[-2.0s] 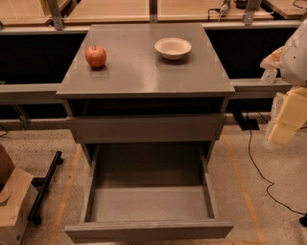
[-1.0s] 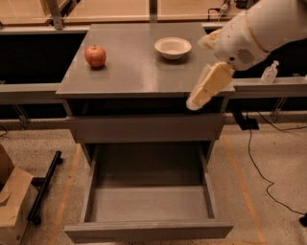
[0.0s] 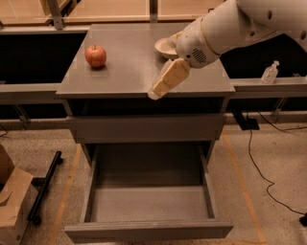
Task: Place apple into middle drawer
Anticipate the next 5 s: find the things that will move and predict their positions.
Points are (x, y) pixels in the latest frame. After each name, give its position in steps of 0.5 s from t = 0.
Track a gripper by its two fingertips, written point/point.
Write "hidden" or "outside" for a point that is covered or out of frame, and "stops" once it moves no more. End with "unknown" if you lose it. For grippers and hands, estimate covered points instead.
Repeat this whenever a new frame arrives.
robot gripper: (152, 95)/(168, 42) (133, 82)/(150, 31) (111, 72)/(131, 27) (99, 69)/(122, 29) (91, 69)/(114, 34) (87, 70)/(111, 38) (82, 69)/(108, 40) (78, 68)/(107, 41) (77, 65)/(102, 44) (79, 61)/(97, 45) (84, 59)/(99, 46)

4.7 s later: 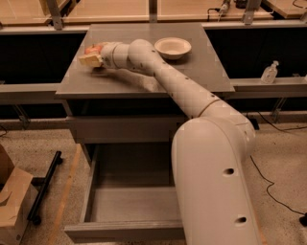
red apple: (95, 56) (101, 57) (109, 64) (115, 71) (116, 73) (118, 84) (122, 108) (123, 132) (121, 139) (120, 151) (122, 172)
robot gripper: (80, 59)/(95, 46) (87, 59)/(100, 47) (95, 66)/(107, 53) (101, 73)/(113, 59) (101, 75)/(115, 61) (103, 85)/(116, 72) (106, 110)/(119, 95) (108, 135)/(120, 119) (106, 142)/(118, 126) (106, 155)/(117, 139) (109, 178)/(117, 161)

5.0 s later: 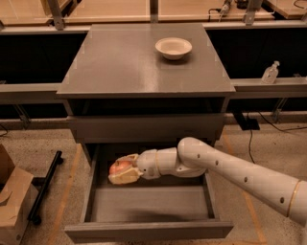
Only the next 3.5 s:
red apple: (122, 172) (120, 173) (119, 174) (122, 183) (125, 192) (128, 198) (130, 200) (130, 201)
robot gripper: (109, 178)/(117, 161) (108, 180)/(116, 162) (108, 182)/(115, 164) (112, 191)/(118, 173) (116, 200)/(121, 182) (118, 206)/(124, 189) (120, 207)/(127, 189) (120, 208)/(127, 189)

